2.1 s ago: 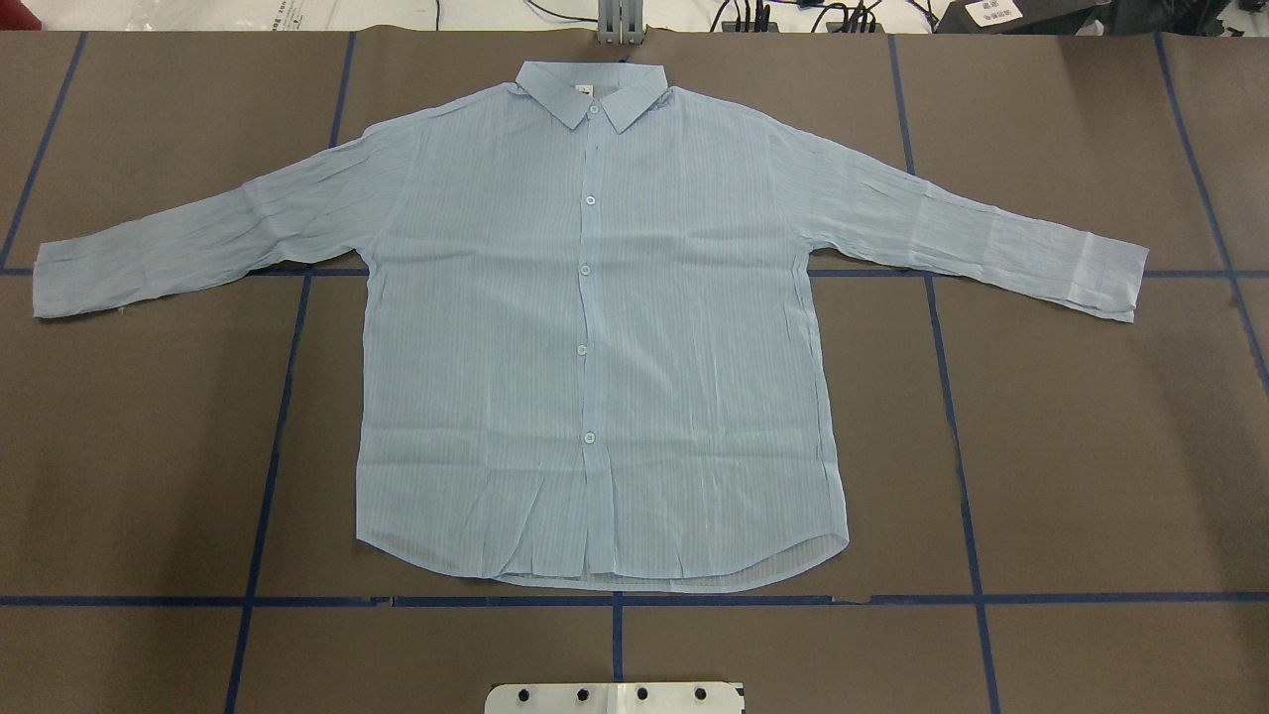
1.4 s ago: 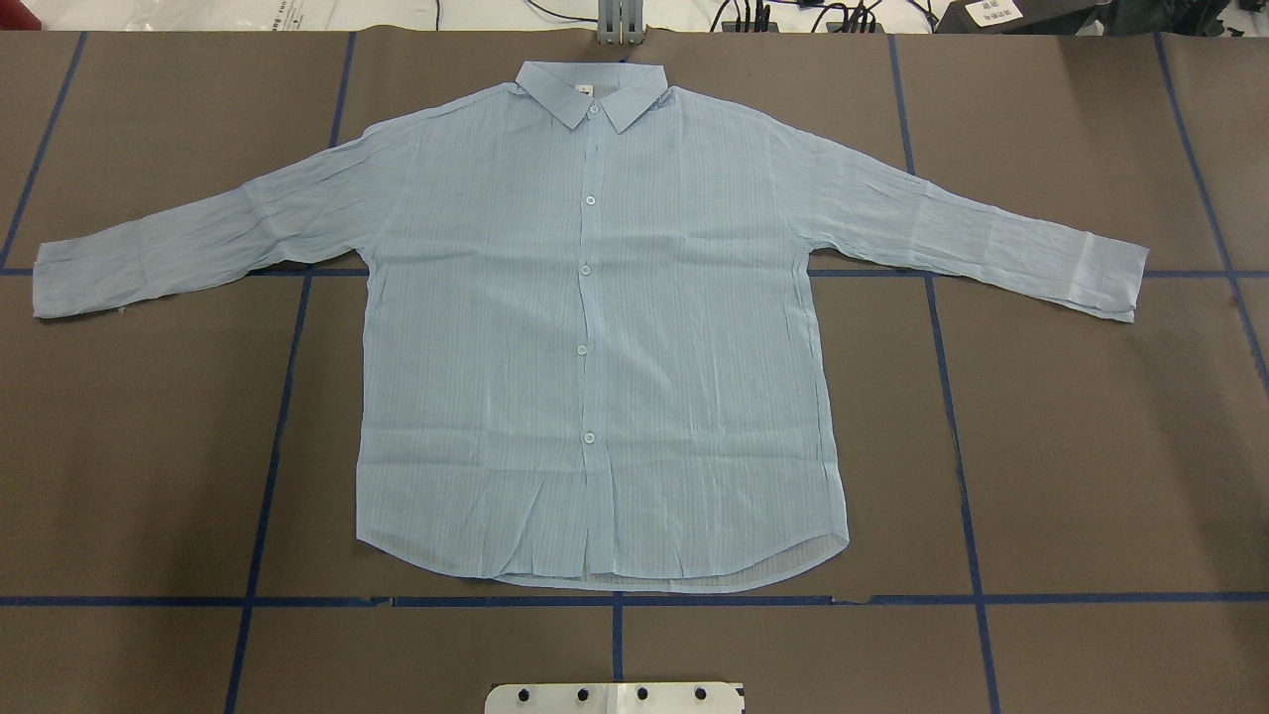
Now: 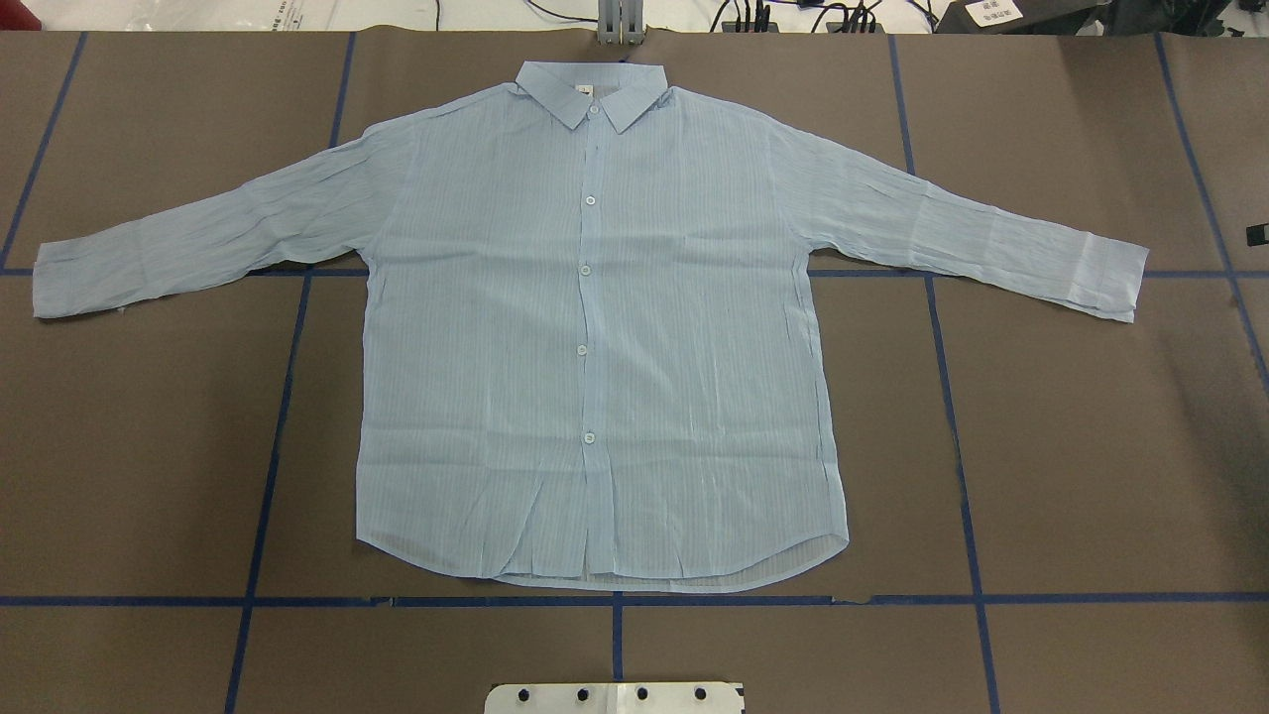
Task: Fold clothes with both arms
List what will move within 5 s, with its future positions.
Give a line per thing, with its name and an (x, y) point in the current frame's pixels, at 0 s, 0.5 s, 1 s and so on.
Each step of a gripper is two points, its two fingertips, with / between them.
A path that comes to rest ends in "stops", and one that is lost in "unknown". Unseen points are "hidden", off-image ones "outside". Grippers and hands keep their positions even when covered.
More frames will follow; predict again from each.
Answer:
light blue button-up shirt: (593, 323) (593, 323) (593, 323) (593, 323) (593, 323) (593, 323) (591, 323) (589, 322) (581, 322) (565, 325) (555, 329)
robot's right gripper: (1253, 235)/outside (1153, 242)/(1211, 239) (1110, 233)/(1159, 229) (1114, 239)/(1159, 236) (1113, 245)/(1153, 241) (1119, 246)/(1131, 244) (1114, 227)/(1115, 227) (1083, 163)/(1083, 163) (955, 111)/(955, 111) (759, 97)/(760, 97) (592, 70)/(593, 70)

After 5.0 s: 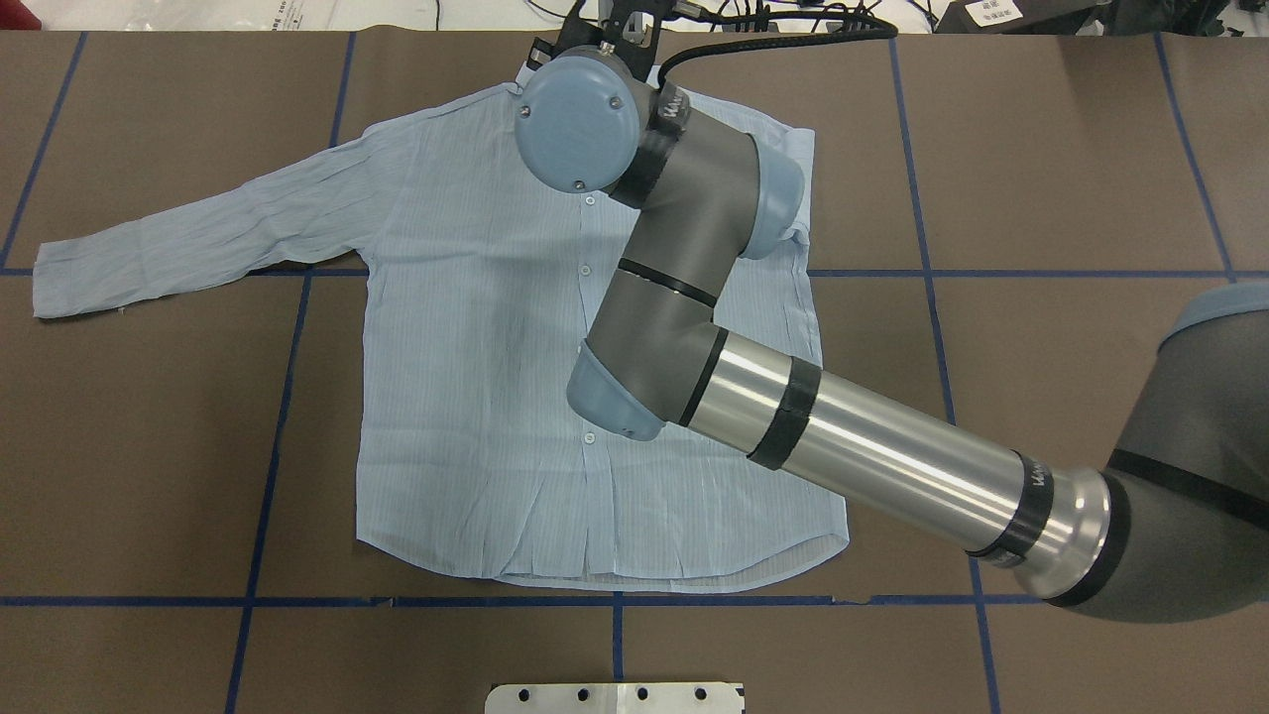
robot's left gripper: outside outside outside outside outside outside outside outside/(16, 278) (8, 285)/(58, 278) (30, 296)/(79, 292) (31, 301)/(79, 297)
robot's right gripper: (599, 71)/(600, 71) (531, 103)/(532, 103) (479, 114)/(493, 119) (423, 70)/(500, 96) (565, 64)/(646, 79) (849, 68)/(930, 63) (1104, 100)/(1175, 88) (1181, 126)/(1252, 117) (1194, 138)/(1265, 129) stops

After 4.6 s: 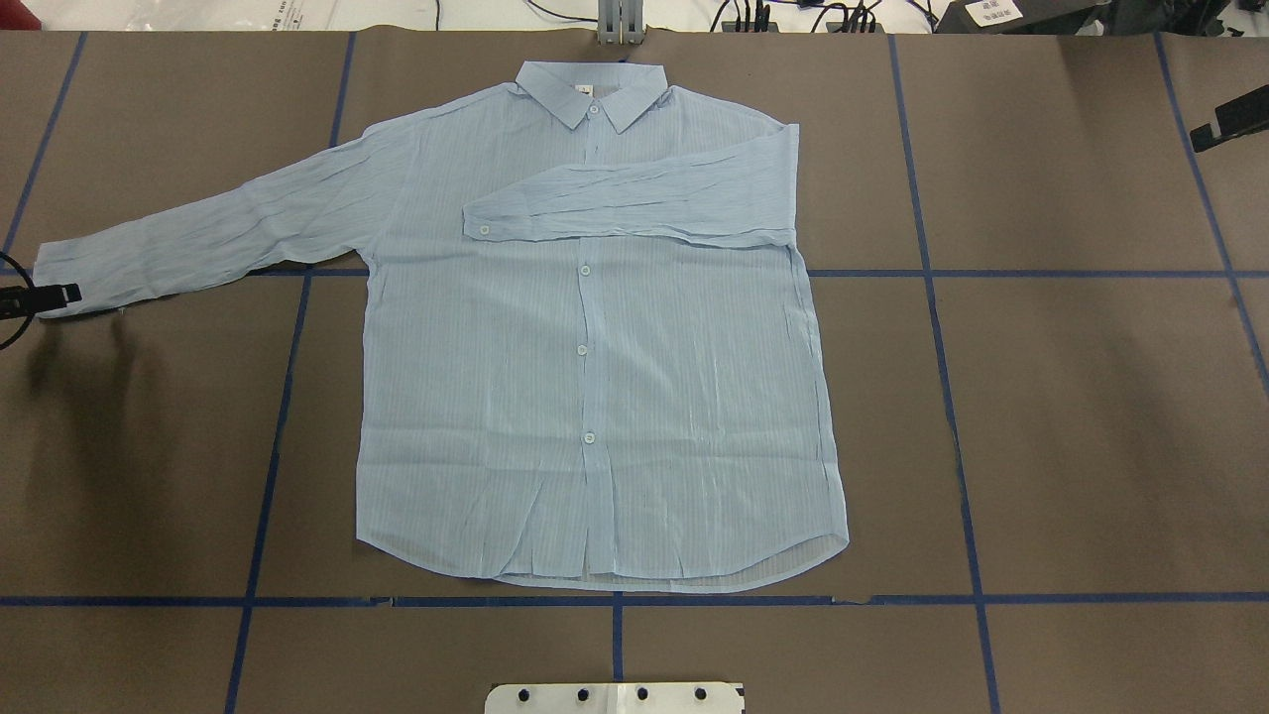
light blue button-up shirt: (555, 329) (555, 329) (555, 329) (555, 329) (558, 330) (564, 330) (571, 331) (580, 332) (593, 335) stops
robot's left gripper: (31, 297)/(80, 292) (31, 301)/(79, 297) (31, 304)/(75, 301) (34, 303)/(69, 302) (55, 301)/(56, 301) (95, 293)/(95, 293) (186, 228)/(186, 228) (346, 128)/(346, 128) (512, 96)/(512, 96) (611, 135)/(611, 135) (657, 232)/(659, 233)

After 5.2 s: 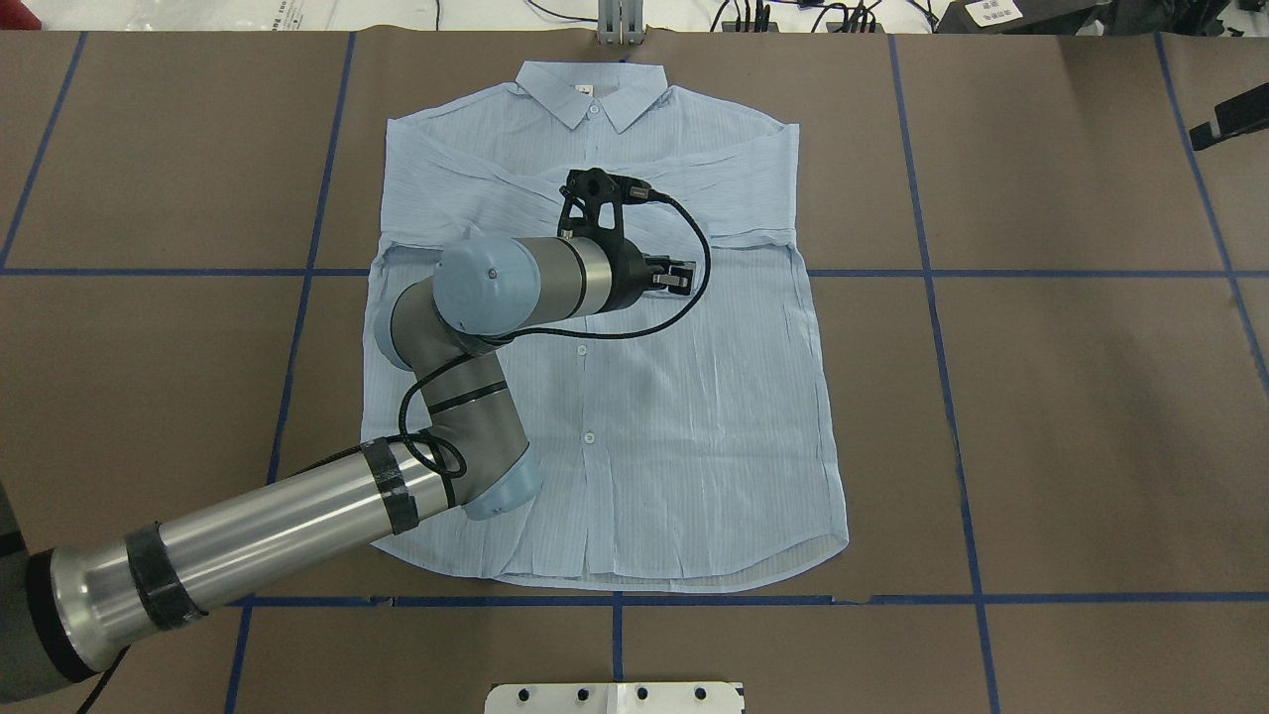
robot's left gripper: (673, 261)/(690, 265) (639, 268)/(703, 288) (519, 286)/(588, 309) (370, 341)/(440, 360) (320, 445)/(393, 442) (330, 508)/(394, 494) (357, 510)/(379, 505) (359, 517)/(382, 512) (366, 529)/(384, 526) (382, 528)/(383, 528) (406, 522)/(407, 522)
robot's right gripper: (1196, 140)/(1267, 132) (1162, 131)/(1238, 132) (988, 231)/(1070, 237) (889, 371)/(972, 379) (863, 424)/(946, 433) (862, 427)/(944, 436) (861, 427)/(944, 436) (860, 429)/(943, 438) (859, 433)/(942, 441) (860, 450)/(942, 457) (884, 482)/(961, 489)

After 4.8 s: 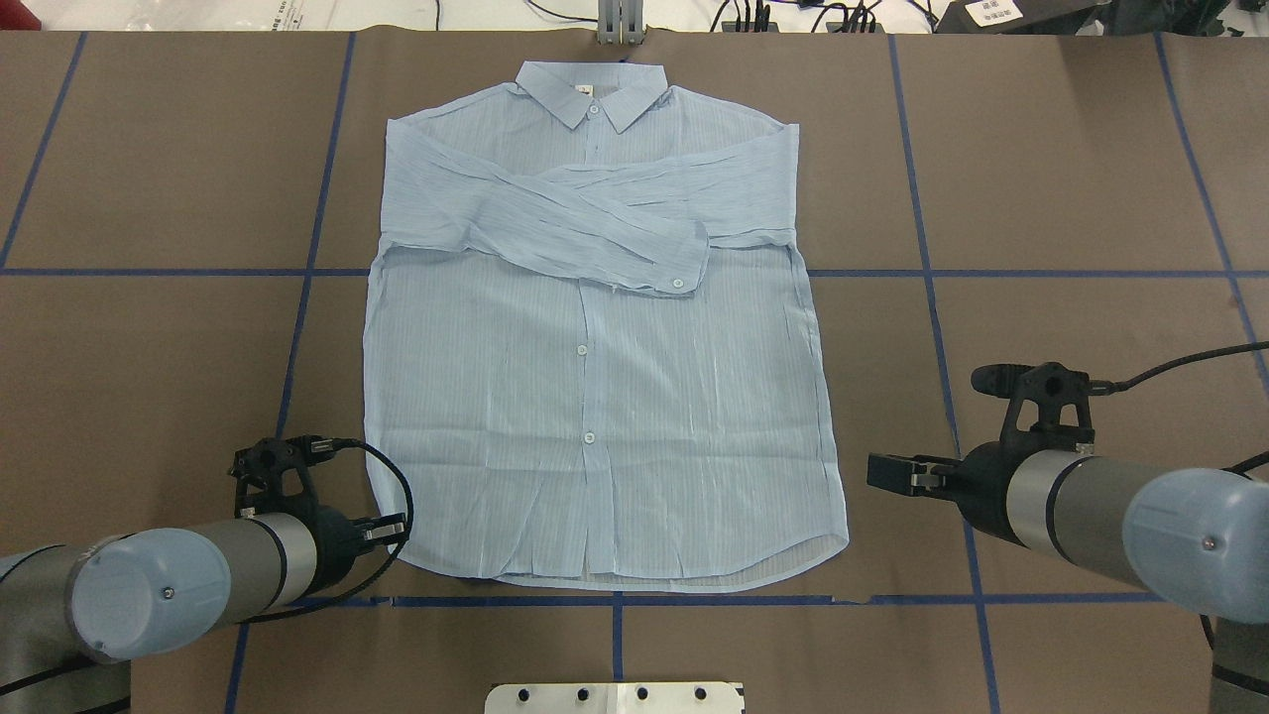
light blue button-up shirt: (599, 339) (599, 339) (600, 339) (601, 339) (601, 339) (601, 339) (600, 339) (603, 355) (615, 396) (614, 386) (613, 375)
robot's left gripper: (400, 524)/(400, 524) (411, 514)/(412, 514) (411, 504)/(411, 504) (412, 505)/(412, 505) (412, 504)/(412, 504) (410, 504)/(411, 504) (409, 504)/(410, 504) (411, 506)/(411, 506) (360, 595)/(360, 595) (327, 633)/(328, 633) (369, 431)/(369, 431)
robot's right gripper: (881, 471)/(959, 477) (866, 515)/(938, 520) (836, 530)/(892, 532) (825, 531)/(861, 531) (829, 534)/(863, 534) (822, 535)/(848, 535) (832, 528)/(832, 528) (842, 521)/(842, 521) (896, 610)/(896, 610) (945, 614)/(946, 614) (852, 452)/(853, 452)

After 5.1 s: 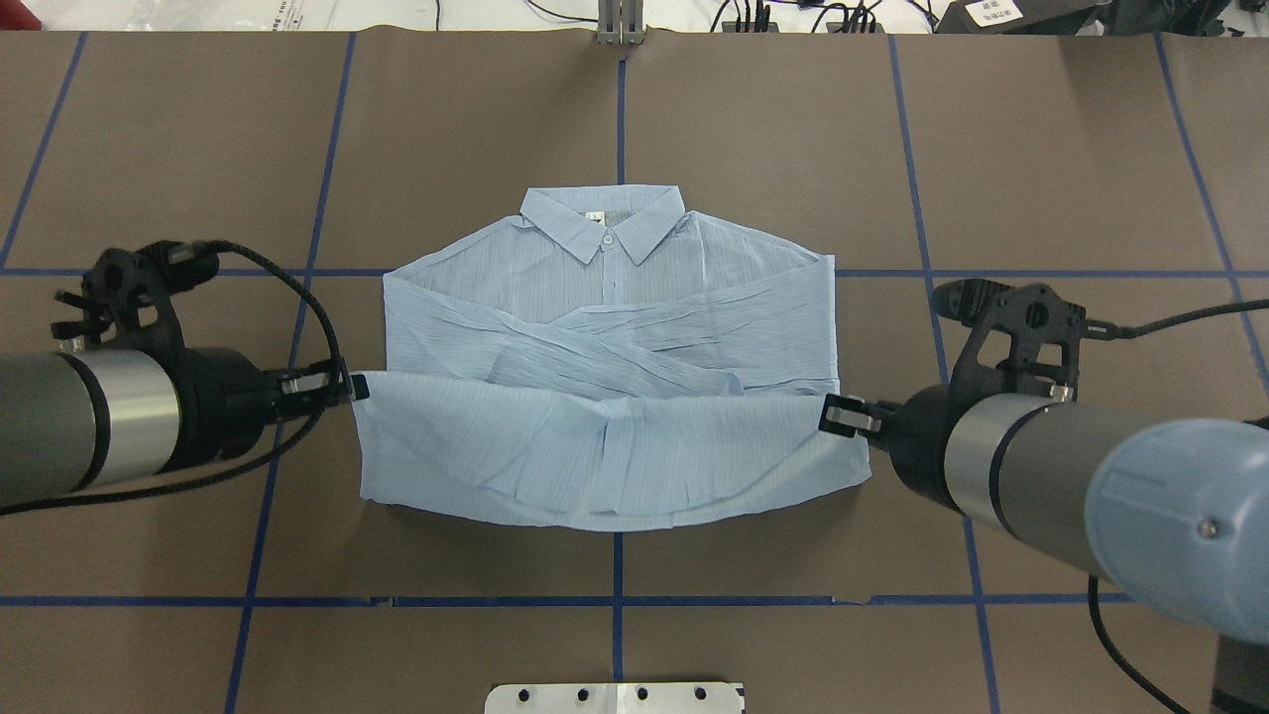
light blue button-up shirt: (613, 373) (616, 350) (617, 345) stops
robot's left gripper: (364, 391)/(365, 390) (415, 242)/(415, 241) (432, 229)/(432, 229) (417, 250)/(418, 250) (412, 245)/(412, 245) (397, 225)/(398, 225) (383, 226)/(401, 228) (346, 268)/(413, 277) (358, 373)/(424, 374) (377, 419)/(429, 417) (393, 438)/(433, 437)
robot's right gripper: (847, 412)/(847, 412) (815, 272)/(816, 272) (797, 240)/(798, 240) (803, 227)/(803, 228) (819, 211)/(820, 211) (825, 213)/(825, 213) (809, 216)/(833, 219) (779, 216)/(852, 222) stops

